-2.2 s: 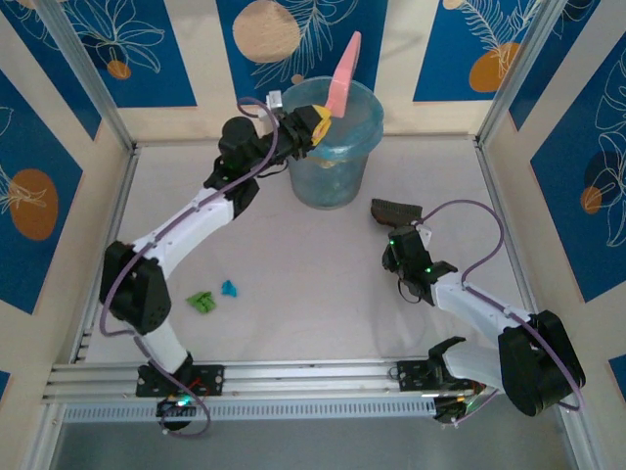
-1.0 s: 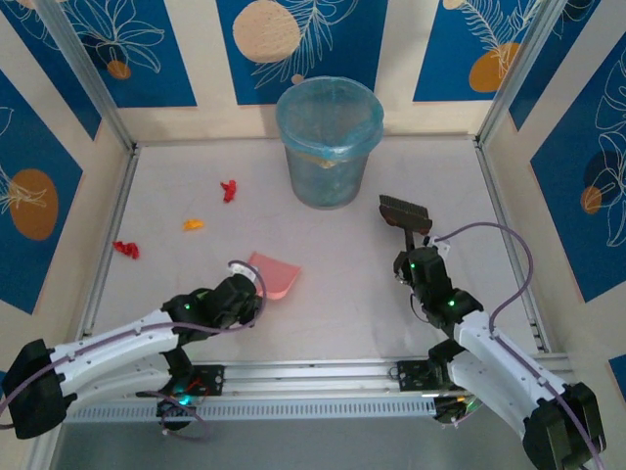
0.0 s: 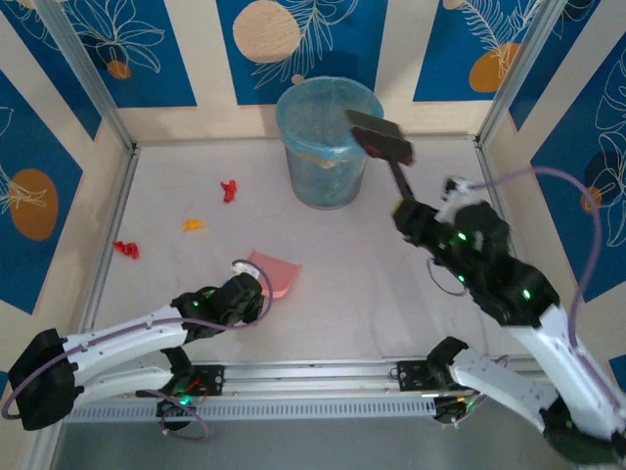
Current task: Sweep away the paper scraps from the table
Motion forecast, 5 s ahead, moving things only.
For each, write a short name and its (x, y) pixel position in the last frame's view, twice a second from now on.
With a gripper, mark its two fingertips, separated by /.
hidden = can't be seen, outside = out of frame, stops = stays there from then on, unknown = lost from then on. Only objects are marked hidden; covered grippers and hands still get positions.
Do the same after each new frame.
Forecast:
pink dustpan: (269, 275) (266, 274) (262, 273) (260, 272) (266, 273) (279, 274) (288, 275) (293, 277) (293, 275) (289, 268) (293, 244)
dark brown hand brush: (383, 146) (243, 165) (219, 182) (223, 191) (245, 211) (277, 241) (295, 260) (337, 249) (398, 224) (417, 216) (401, 213)
red paper scrap: (229, 190) (229, 190) (229, 190) (231, 198) (249, 218) (278, 248) (286, 269) (288, 273) (284, 269) (277, 263) (277, 239)
robot's left gripper: (251, 296)/(258, 298) (247, 294)/(255, 296) (244, 293)/(252, 295) (241, 293)/(249, 294) (247, 294)/(255, 296) (262, 297)/(270, 298) (266, 298)/(273, 299) (271, 300)/(278, 303) (270, 297)/(277, 300) (263, 292)/(270, 295) (264, 276)/(272, 279)
robot's right gripper: (398, 203)/(407, 206) (249, 189)/(260, 187) (238, 206)/(248, 204) (240, 207)/(248, 205) (260, 237)/(269, 234) (298, 272)/(307, 271) (312, 298)/(321, 299) (345, 290)/(353, 291) (409, 262)/(418, 267) (400, 248)/(408, 254) (392, 243)/(400, 248)

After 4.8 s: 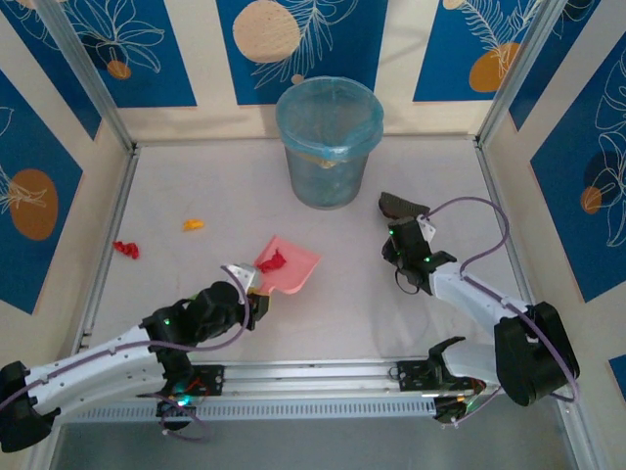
pink dustpan: (286, 266) (303, 210) (325, 169) (346, 128) (358, 101) (355, 91) (345, 82) (338, 128) (287, 256) (272, 290) (274, 288)
dark brown hand brush: (402, 213) (400, 212) (399, 213) (398, 213) (397, 213) (398, 213) (398, 213) (396, 214) (391, 214) (376, 210) (314, 229)
red paper scrap: (272, 261) (285, 206) (308, 165) (331, 125) (345, 101) hidden hidden hidden hidden hidden hidden
robot's left gripper: (261, 292)/(268, 295) (277, 241)/(285, 243) (314, 163)/(324, 165) (325, 120)/(333, 119) (344, 114)/(349, 108) (341, 119)/(343, 112) (333, 110)/(333, 103) (319, 163)/(322, 160) (256, 288)/(262, 289) (249, 315)/(255, 317) (250, 312)/(256, 314)
robot's right gripper: (393, 244)/(402, 250) (390, 244)/(398, 249) (390, 244)/(398, 249) (387, 246)/(396, 251) (387, 246)/(395, 250) (388, 246)/(396, 250) (388, 246)/(397, 250) (390, 244)/(398, 249) (386, 245)/(395, 249) (382, 245)/(392, 249) (342, 277)/(353, 275)

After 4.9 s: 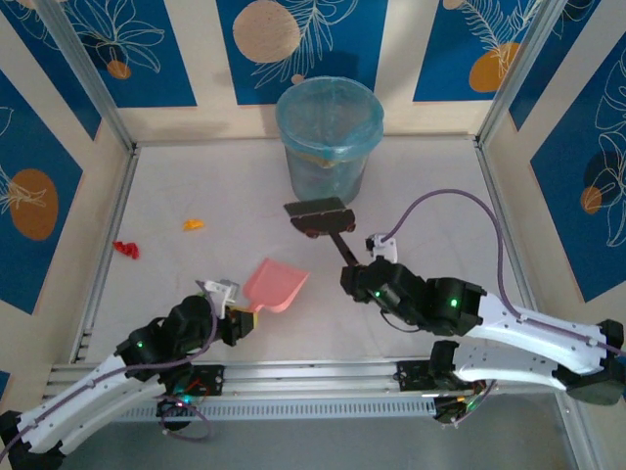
pink dustpan: (274, 287) (275, 293) (278, 287) (217, 236) (184, 228) (167, 231) (171, 233) (167, 233) (190, 234) (249, 246) (283, 277)
dark brown hand brush: (324, 224) (276, 250) (274, 237) (292, 237) (264, 266) (234, 293) (241, 288) (218, 288) (259, 266) (332, 243) (337, 226)
green paper scrap: (202, 302) (202, 302) (202, 302) (202, 302) (200, 302) (199, 302) hidden hidden (285, 262) (312, 246) (312, 246)
blue paper scrap: (229, 289) (229, 289) hidden (229, 289) (220, 285) (210, 281) (210, 277) hidden hidden hidden (335, 241)
robot's left gripper: (250, 313)/(256, 315) (252, 317)/(258, 319) (258, 319)/(263, 322) (207, 265)/(215, 265) (172, 266)/(181, 263) (170, 269)/(180, 267) (172, 270)/(182, 267) (170, 271)/(179, 268) (178, 271)/(187, 268) (233, 273)/(241, 274) (258, 296)/(265, 298)
robot's right gripper: (346, 268)/(357, 267) (305, 292)/(316, 286) (304, 276)/(315, 270) (338, 277)/(348, 273) (298, 308)/(306, 300) (275, 310)/(282, 302) (276, 312)/(283, 304) (240, 317)/(246, 307) (288, 297)/(296, 290) (345, 280)/(355, 280) (355, 268)/(364, 270)

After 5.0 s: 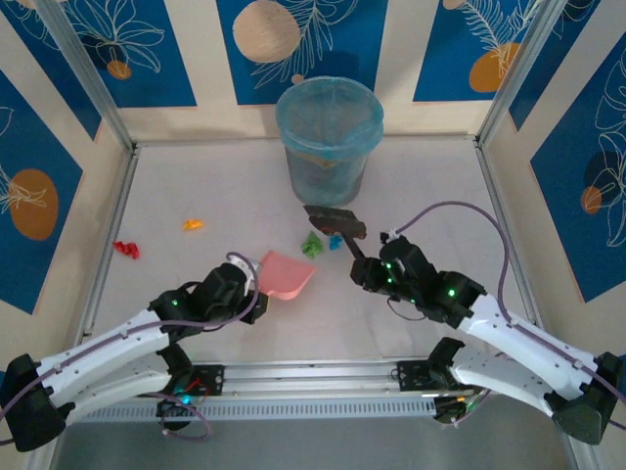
pink dustpan: (283, 277) (289, 295) (286, 291) (283, 287) (277, 283) (277, 269) (304, 217) (330, 166) (350, 125) (358, 101) (353, 108)
dark brown hand brush: (337, 226) (304, 234) (292, 255) (290, 266) (324, 242) (356, 223) (374, 222) (393, 220) (404, 219) (405, 217) (404, 213)
green paper scrap: (312, 246) (311, 247) (300, 267) (290, 283) (287, 277) (289, 263) (309, 216) (329, 169) (342, 130) (345, 102) (342, 111)
robot's left gripper: (258, 297)/(265, 299) (263, 314)/(270, 316) (267, 309)/(274, 311) (260, 306)/(267, 309) (256, 305)/(263, 308) (249, 301)/(257, 304) (246, 290)/(254, 292) (288, 223)/(297, 225) (323, 135)/(332, 134) (339, 123)/(344, 117) (335, 132)/(339, 125)
robot's right gripper: (354, 267)/(363, 270) (321, 262)/(331, 263) (310, 278)/(319, 279) (309, 299)/(318, 302) (325, 292)/(333, 294) (383, 270)/(393, 272) (413, 255)/(422, 261) (401, 255)/(410, 260) (396, 254)/(405, 258) (399, 253)/(408, 257) (399, 251)/(409, 254)

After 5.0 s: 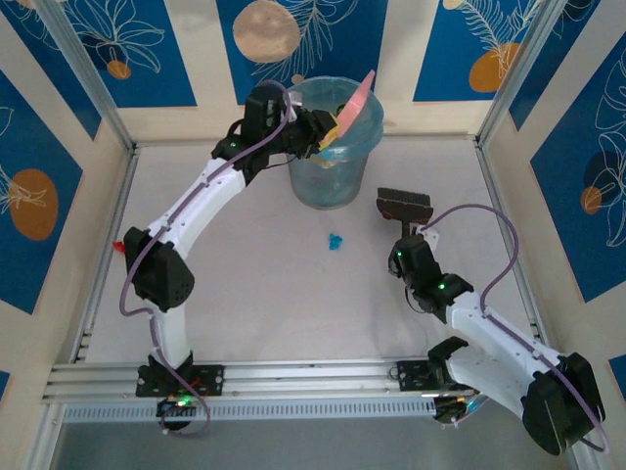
pink dustpan: (353, 108) (348, 86) (340, 80) (354, 92) (358, 121) (324, 214) (298, 288) (302, 286) (305, 284) (307, 282) (306, 277)
dark brown hand brush: (404, 213) (403, 211) (403, 211) (404, 210) (403, 211) (397, 218) (386, 226) (353, 238) (320, 251) (310, 259) (377, 223)
blue paper scrap: (335, 241) (335, 241) (335, 241) (335, 241) (335, 241) (335, 241) (333, 243) (323, 253) (312, 263) (305, 269) (301, 266)
robot's left gripper: (335, 132)/(339, 125) (334, 118)/(335, 111) (334, 114)/(333, 106) (338, 115)/(337, 107) (347, 150)/(350, 145) (304, 275)/(311, 278) (271, 305)/(278, 310) (276, 296)/(283, 300) (284, 296)/(291, 300) stops
robot's right gripper: (399, 251)/(409, 254) (399, 250)/(409, 253) (399, 250)/(409, 253) (399, 250)/(409, 253) (400, 250)/(410, 253) (401, 254)/(410, 257) (384, 255)/(393, 259) (363, 256)/(373, 260) (335, 268)/(344, 271) (333, 289)/(340, 294) (379, 256)/(387, 262)

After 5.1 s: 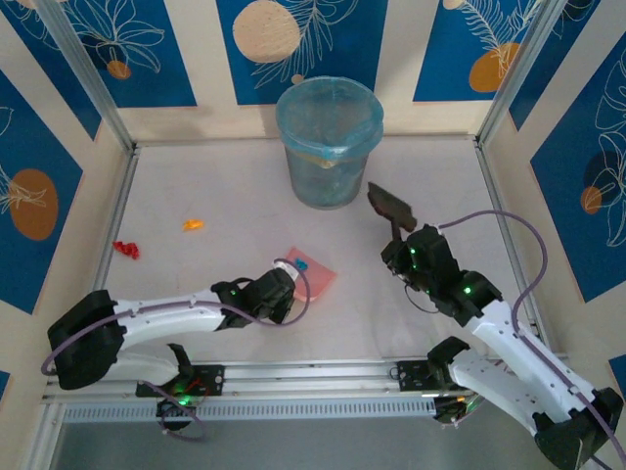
pink dustpan: (305, 276) (291, 263) (297, 212) (329, 134) (327, 99) (325, 93) (321, 93) (333, 84) (310, 124) (237, 186) (198, 222)
dark brown hand brush: (392, 213) (399, 218) (389, 211) (389, 214) (386, 213) (386, 213) (385, 213) (383, 213) (386, 208) (381, 200) (379, 193)
blue paper scrap: (300, 265) (291, 252) (286, 207) (308, 148) hidden hidden hidden hidden hidden hidden hidden
robot's left gripper: (280, 294)/(287, 298) (268, 286)/(275, 289) (269, 242)/(278, 245) (307, 157)/(315, 156) (317, 123)/(321, 117) (318, 127)/(319, 120) (318, 125)/(318, 117) (326, 121)/(325, 114) (313, 151)/(316, 147) (205, 228)/(213, 228) (174, 258)/(183, 259)
robot's right gripper: (388, 250)/(395, 256) (390, 254)/(399, 259) (384, 249)/(392, 252) (384, 250)/(392, 254) (381, 248)/(390, 251) (381, 249)/(390, 253) (379, 248)/(389, 251) (378, 248)/(387, 251) (380, 244)/(390, 247) (377, 248)/(386, 250) (383, 242)/(392, 243)

